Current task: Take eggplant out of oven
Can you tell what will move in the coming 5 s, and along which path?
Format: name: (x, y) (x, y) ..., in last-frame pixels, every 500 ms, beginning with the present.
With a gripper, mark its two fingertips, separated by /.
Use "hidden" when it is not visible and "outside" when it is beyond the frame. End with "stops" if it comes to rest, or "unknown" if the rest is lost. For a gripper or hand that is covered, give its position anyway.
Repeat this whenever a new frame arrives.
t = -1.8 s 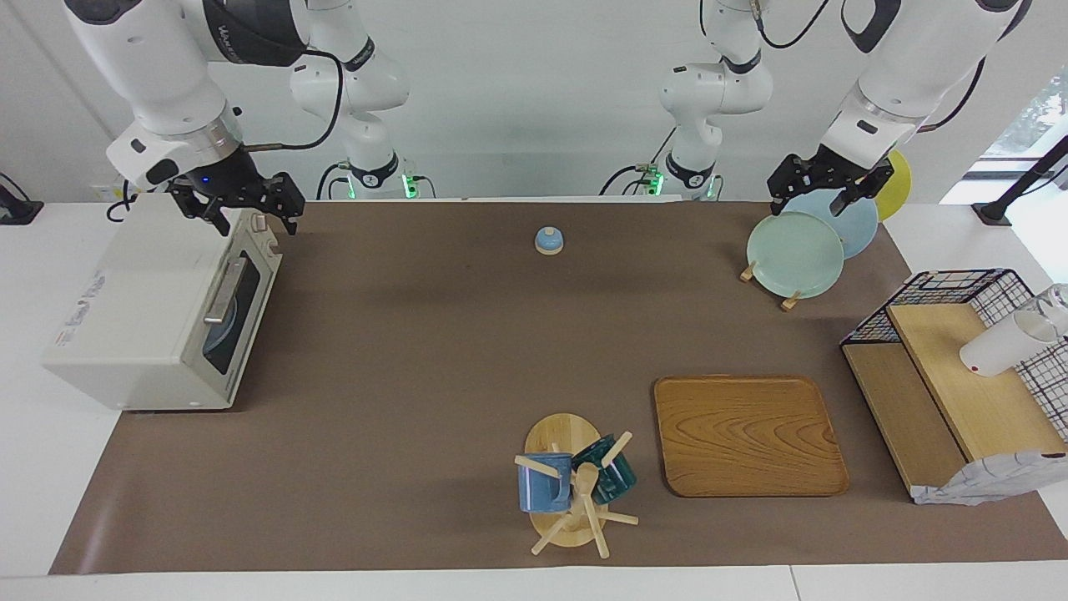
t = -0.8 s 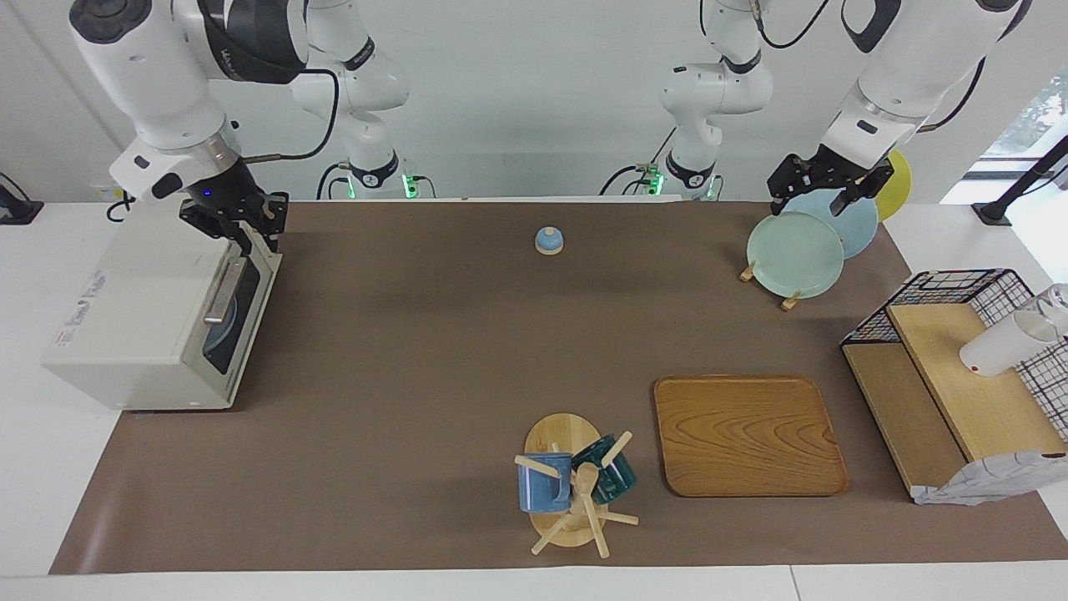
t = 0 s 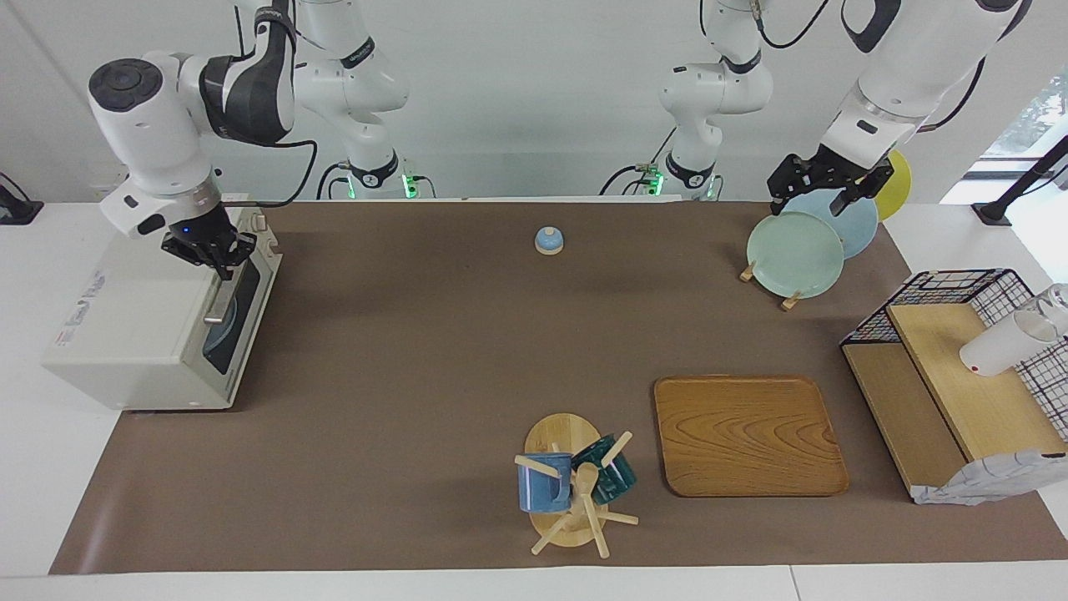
oven door with glass window: (240, 319) (240, 319) (254, 321) (281, 332) (290, 338) stops
light blue plate: (224, 321) (224, 321) (224, 321) (228, 321) (235, 323) (239, 324) (239, 324) (239, 324) (239, 324) (267, 324) (358, 307)
dark purple eggplant: hidden hidden hidden (234, 321) (243, 323) (249, 324) (249, 324) (249, 324) (249, 324) (275, 319) (355, 306)
robot's right gripper: (227, 276)/(227, 276) (226, 282)/(227, 282) (264, 289)/(264, 289) (324, 324)/(325, 324) (337, 335)/(338, 335) (327, 320)/(339, 319) (297, 318)/(320, 315) (289, 317)/(312, 313) (285, 321)/(307, 317) (293, 312)/(296, 311) (397, 288)/(398, 287)

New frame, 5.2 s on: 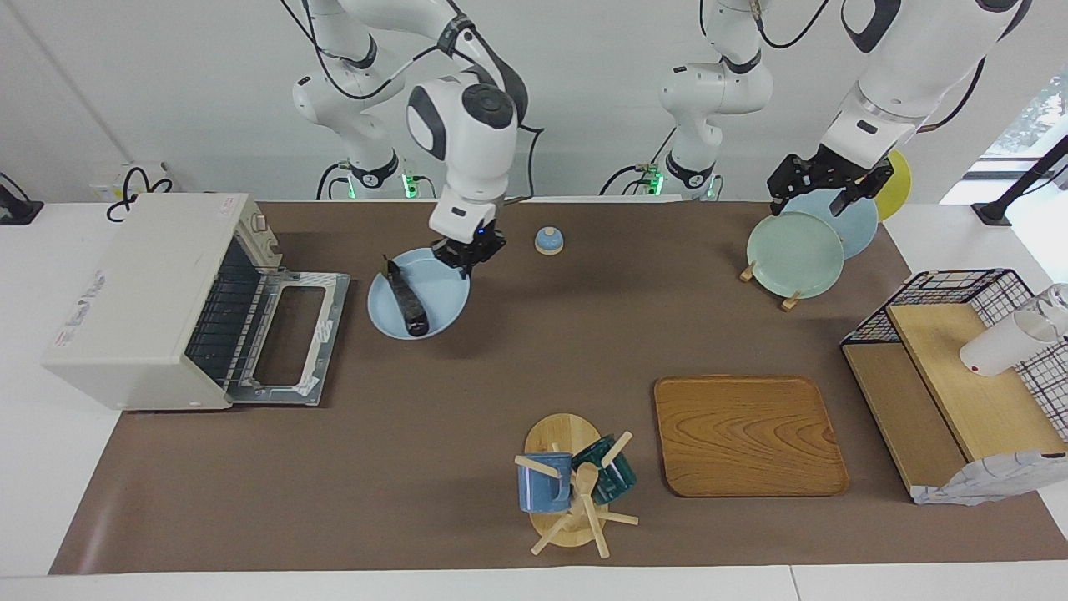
oven door with glass window: (290, 339) (290, 339) (290, 339) (290, 339) (290, 339) (290, 339) (290, 339) (290, 337) (269, 326) (251, 320) (242, 319)
light blue plate: (419, 294) (512, 310) (538, 325) stops
dark purple eggplant: (407, 299) (499, 315) (523, 329) stops
robot's left gripper: (779, 211)/(835, 210) (779, 211)/(835, 210) (779, 211)/(835, 210) (779, 211)/(835, 210) (779, 211)/(835, 210) (779, 211)/(835, 210) (776, 209)/(832, 208) (772, 207)/(827, 207) (704, 219)/(756, 220) (614, 222)/(663, 226) (541, 259)/(585, 259)
robot's right gripper: (465, 277)/(466, 277) (556, 295)/(557, 295) (578, 316)/(579, 315) (550, 311)/(569, 307) (407, 308)/(408, 308) (360, 333)/(361, 333) (347, 336)/(347, 336) (340, 337)/(340, 337) (302, 316)/(302, 316) (262, 297)/(262, 297) (239, 263)/(240, 263)

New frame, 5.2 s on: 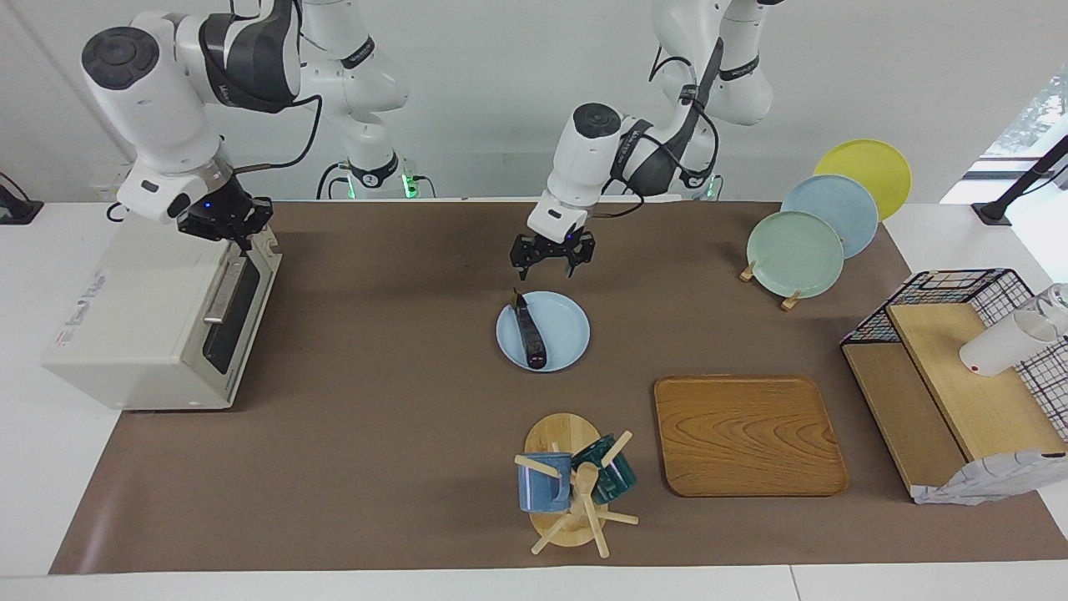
dark purple eggplant: (529, 332) (529, 332) (529, 332) (530, 332) (537, 332) (578, 342) (684, 377) (742, 411) (752, 422) stops
robot's left gripper: (523, 278)/(565, 275) (502, 306)/(541, 301) (509, 328)/(547, 324) (515, 330)/(545, 328) (523, 331)/(536, 330) (565, 340)/(577, 337) (679, 374)/(692, 371) (735, 411)/(748, 409) (738, 416)/(759, 414) (734, 402)/(778, 398) (765, 336)/(811, 333)
robot's right gripper: (245, 247)/(246, 247) (240, 243)/(278, 237) (240, 248)/(299, 239) (225, 250)/(285, 242) (221, 245)/(281, 241) stops

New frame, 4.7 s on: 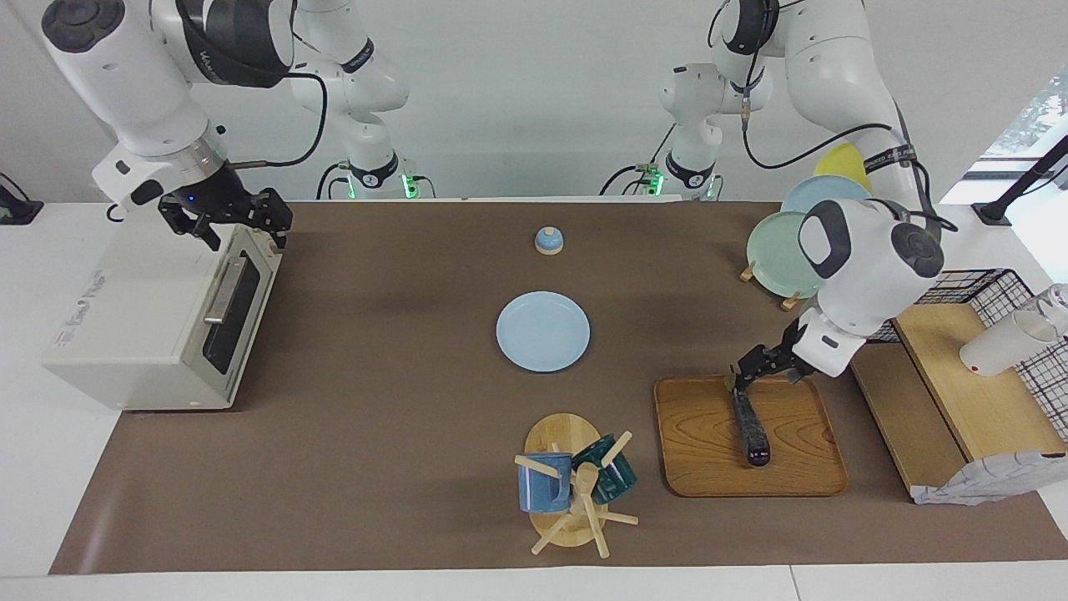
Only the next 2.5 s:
robot's left gripper: (747, 382)/(791, 378) (772, 308)/(819, 305) (786, 232)/(837, 230) (783, 223)/(835, 220) (792, 220)/(847, 217) (794, 223)/(848, 219)

